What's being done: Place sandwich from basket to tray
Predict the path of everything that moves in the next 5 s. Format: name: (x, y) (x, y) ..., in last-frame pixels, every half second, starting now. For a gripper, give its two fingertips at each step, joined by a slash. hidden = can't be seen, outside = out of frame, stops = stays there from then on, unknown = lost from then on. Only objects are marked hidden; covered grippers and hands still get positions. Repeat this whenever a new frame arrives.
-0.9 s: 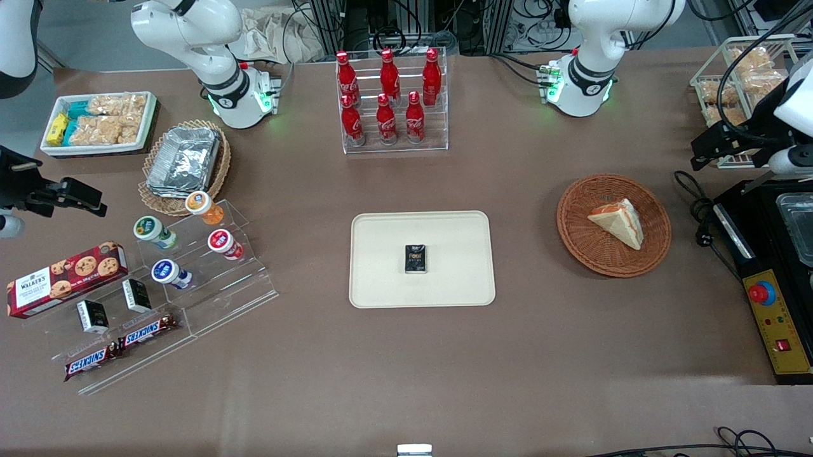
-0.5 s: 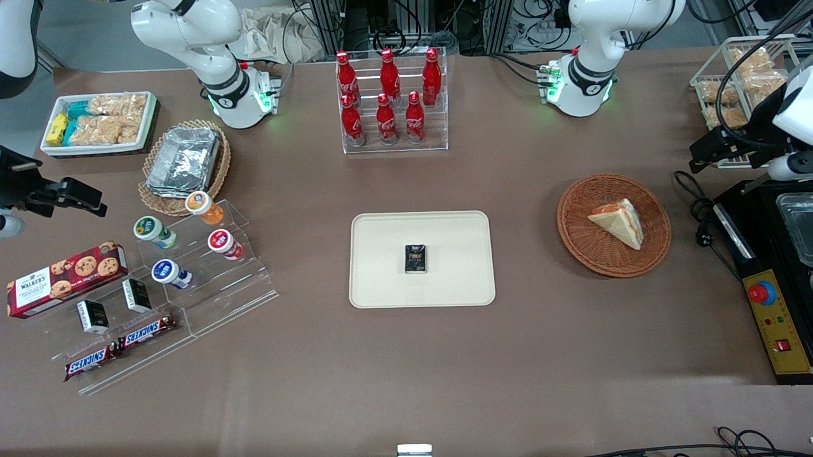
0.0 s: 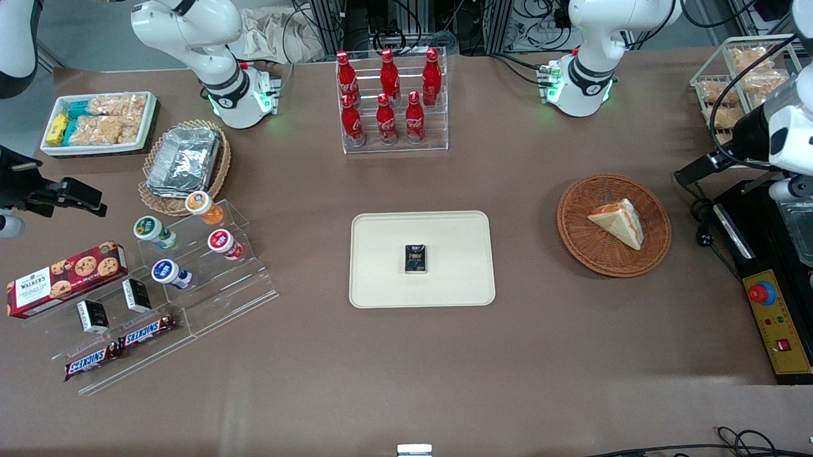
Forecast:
triangular sandwich: (619, 222) (619, 222) (619, 222) (619, 222) (615, 224) (607, 222) (593, 213) (580, 203) (546, 219) (495, 252) (472, 267)
right gripper: (676, 174)/(681, 183) (652, 197)/(659, 204) (628, 219)/(636, 225) (611, 226)/(618, 232) (607, 223)/(615, 228) (599, 214)/(610, 221) (584, 202)/(600, 209) (569, 190)/(590, 197) (534, 211)/(557, 216) (485, 256)/(507, 258) (461, 277)/(482, 277)

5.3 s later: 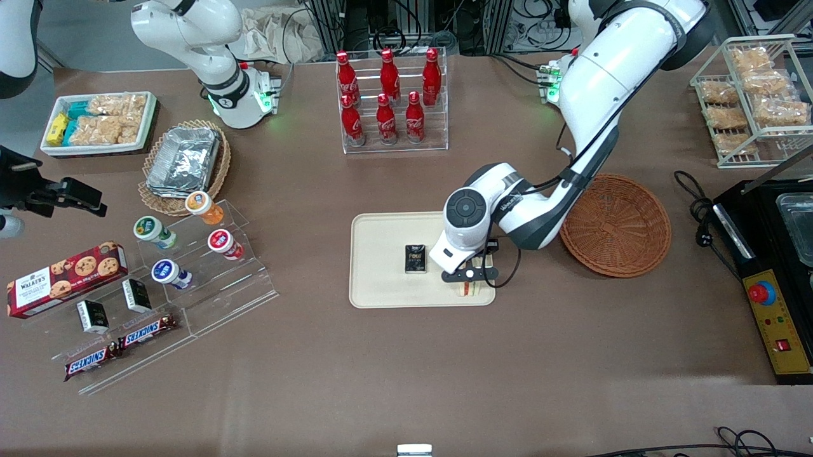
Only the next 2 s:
right gripper: (459, 278)/(479, 278) (457, 281)/(481, 281) (528, 240)/(545, 247) (598, 200)/(609, 213) (668, 160)/(672, 179)

